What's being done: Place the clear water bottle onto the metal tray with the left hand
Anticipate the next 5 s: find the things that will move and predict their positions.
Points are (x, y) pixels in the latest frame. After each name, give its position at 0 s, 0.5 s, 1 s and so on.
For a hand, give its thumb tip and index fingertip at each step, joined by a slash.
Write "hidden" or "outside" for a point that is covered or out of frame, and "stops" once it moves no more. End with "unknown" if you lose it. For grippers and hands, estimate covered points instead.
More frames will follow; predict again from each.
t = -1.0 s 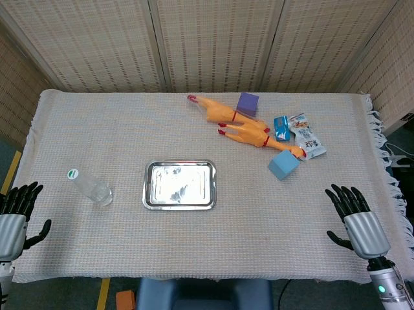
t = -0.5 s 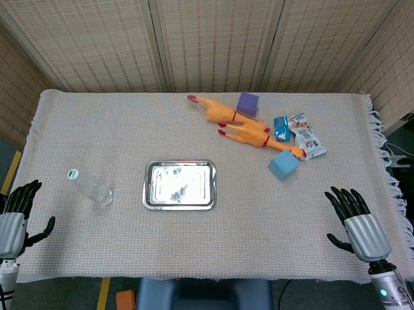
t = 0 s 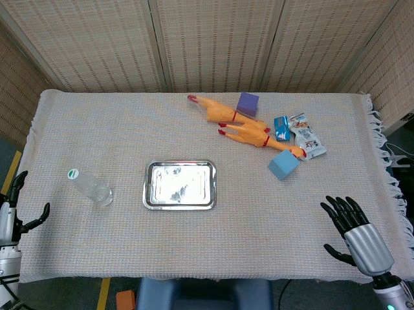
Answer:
clear water bottle: (92, 188) (92, 188) (92, 188) (95, 187) (93, 187) (90, 187) (55, 174) (76, 179) (91, 182) (95, 181) (110, 183)
left robot hand: (48, 203)/(27, 172) (76, 201)/(58, 171) (92, 203)/(72, 173) (101, 199)/(81, 171) (99, 195)/(88, 172) (96, 193)/(87, 173) (65, 182)/(53, 162) (84, 188)/(75, 166) (98, 192)/(93, 168) (103, 192)/(101, 169) (116, 194)/(116, 171)
right robot hand: (325, 245)/(322, 203) (323, 245)/(319, 203) (323, 245)/(318, 203) (325, 245)/(320, 203) (324, 246)/(318, 204) (323, 247)/(317, 205) (322, 248)/(316, 206) (322, 250)/(315, 208) stops

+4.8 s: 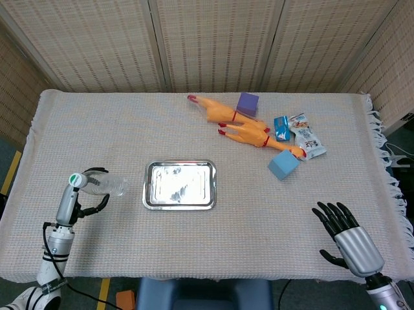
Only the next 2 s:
clear water bottle: (101, 183) (123, 183) (147, 182) (164, 180) (165, 179)
left robot hand: (108, 194)/(107, 171) (127, 194)/(128, 172) (149, 192)/(150, 169) (165, 189)/(166, 164) (166, 189)/(166, 160)
right robot hand: (320, 251)/(313, 209) (322, 250)/(315, 208) (324, 248)/(317, 206) (326, 245)/(320, 203) (326, 245)/(320, 203)

